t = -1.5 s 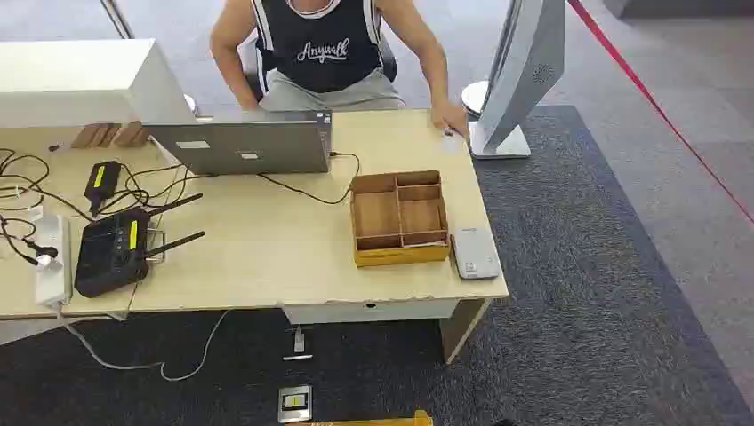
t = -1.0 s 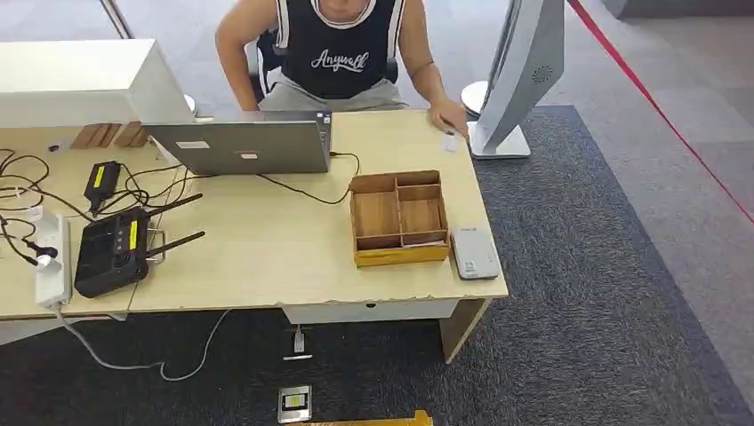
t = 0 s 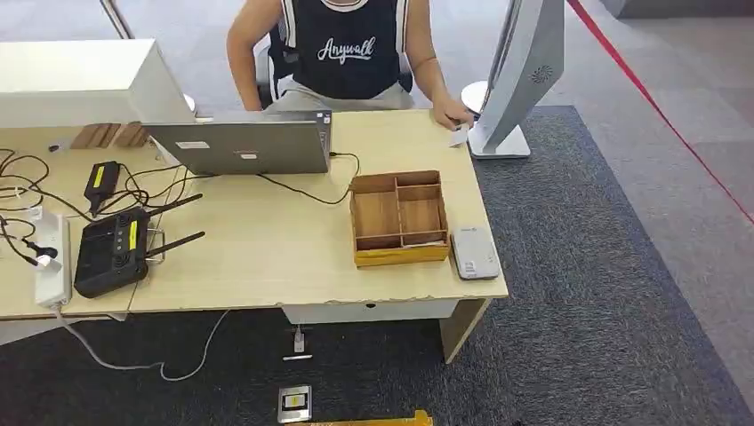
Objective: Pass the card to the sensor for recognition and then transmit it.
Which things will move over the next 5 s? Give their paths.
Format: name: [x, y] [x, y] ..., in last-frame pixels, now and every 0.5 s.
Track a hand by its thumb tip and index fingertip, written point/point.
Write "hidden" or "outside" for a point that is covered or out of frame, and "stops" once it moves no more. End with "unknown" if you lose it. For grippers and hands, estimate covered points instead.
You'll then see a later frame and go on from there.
white card with dark mark: [459, 135] [474, 121] [488, 107] [523, 71] [495, 67] [439, 106] [437, 119] [444, 121] [456, 121] hidden hidden
robot hand: outside outside [654, 239]/[660, 218] [667, 115]/[680, 77] [491, 99]/[504, 31] [451, 101]/[456, 51] [452, 100]/[448, 59] [454, 101]/[448, 66] [451, 114]/[445, 105] [449, 118]/[443, 108] [453, 132]/[447, 124]
human hand on the right: [452, 128]/[465, 126] [468, 115]/[480, 115] [484, 101]/[494, 105] [510, 60]/[524, 59] [482, 54]/[496, 52] [428, 94]/[437, 95] [425, 108]/[435, 107] [430, 111]/[439, 111] [432, 112]/[443, 112] [428, 125]/[439, 128] [428, 138]/[438, 144]

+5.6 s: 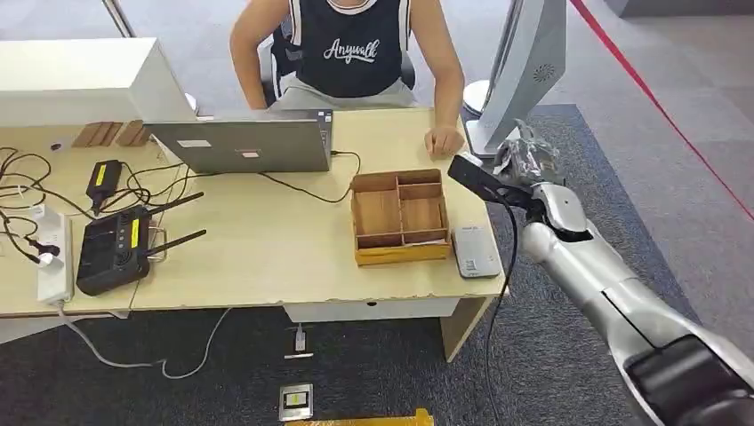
white card with dark mark: [507, 164] [530, 185] [496, 220] [492, 229] [489, 237] [484, 240] [483, 240] [488, 221] [500, 131] [449, 90] [417, 113]
robot hand: [502, 166]/[497, 160] [527, 188]/[523, 181] [495, 224]/[490, 217] [492, 232]/[488, 225] [491, 240]/[488, 233] [489, 245]/[484, 239] [488, 246]/[483, 240] [492, 226]/[487, 220] [500, 132]/[494, 124] [446, 91]/[440, 83] [415, 114]/[409, 107]
human hand on the right: [428, 147]/[436, 153] [426, 146]/[435, 152] [426, 146]/[435, 151] [425, 146]/[434, 151] [425, 146]/[434, 151] [425, 147]/[434, 153] [425, 148]/[434, 154] [424, 148]/[434, 154] [425, 137]/[435, 142] [424, 96]/[434, 101] [400, 103]/[414, 109]

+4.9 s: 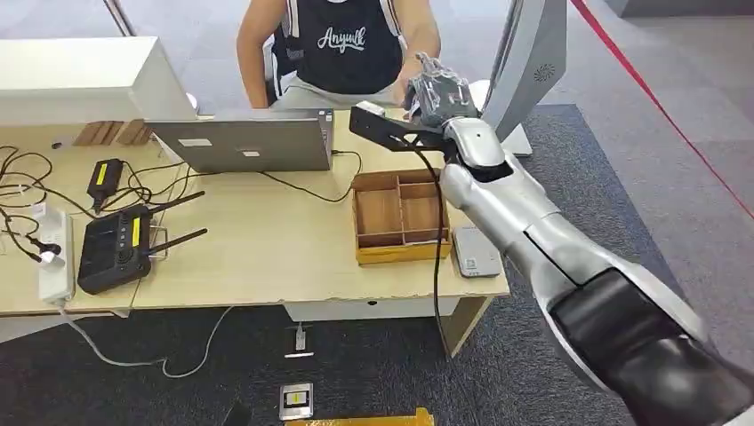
white card with dark mark: [416, 111] [420, 122] [424, 119] hidden hidden [435, 139] stops
robot hand: [413, 112]/[408, 105] [420, 123]/[415, 115] [424, 122]/[417, 83] [412, 132]/[391, 87] [425, 182]/[405, 134] [435, 192]/[417, 146] [430, 234]/[409, 195] [430, 246]/[410, 209] [426, 247]/[406, 208] [423, 241]/[402, 198] [430, 236]/[410, 194]
human hand on the right: [398, 101]/[412, 107] [407, 110]/[419, 117] [421, 113]/[432, 118] [438, 118]/[450, 127] [435, 135]/[446, 145] [437, 137]/[446, 145] stops

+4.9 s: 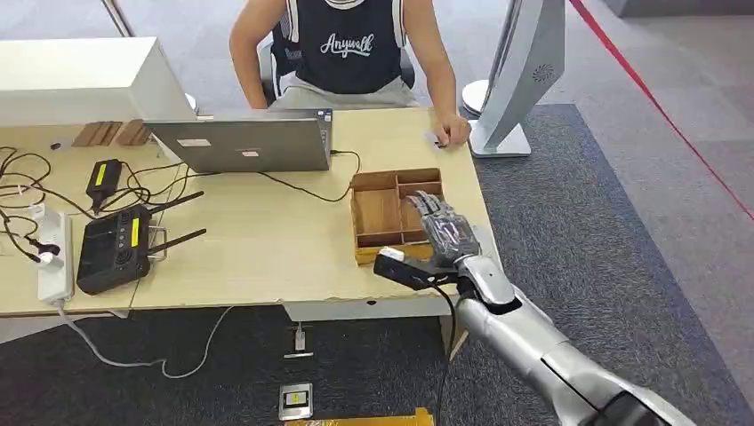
robot hand: [428, 238]/[408, 197] [438, 227]/[421, 185] [439, 231]/[423, 189] [428, 239]/[409, 201] [431, 239]/[413, 198] [437, 238]/[421, 197] [437, 240]/[419, 198] [427, 244]/[418, 225] [424, 244]/[418, 235] [426, 189]/[419, 176] [421, 149]/[412, 134]
human hand on the right: [438, 140]/[445, 146] [438, 140]/[445, 146] [438, 140]/[445, 146] [438, 140]/[445, 146] [438, 140]/[445, 146] [438, 140]/[445, 146] [438, 140]/[445, 146] [438, 139]/[445, 145] [431, 116]/[438, 124] [421, 109]/[432, 118] [406, 118]/[414, 137]
human hand on the left: outside outside outside outside outside outside outside [296, 96]/[287, 107] [295, 85]/[287, 94] [297, 75]/[290, 84] [298, 72]/[292, 81]

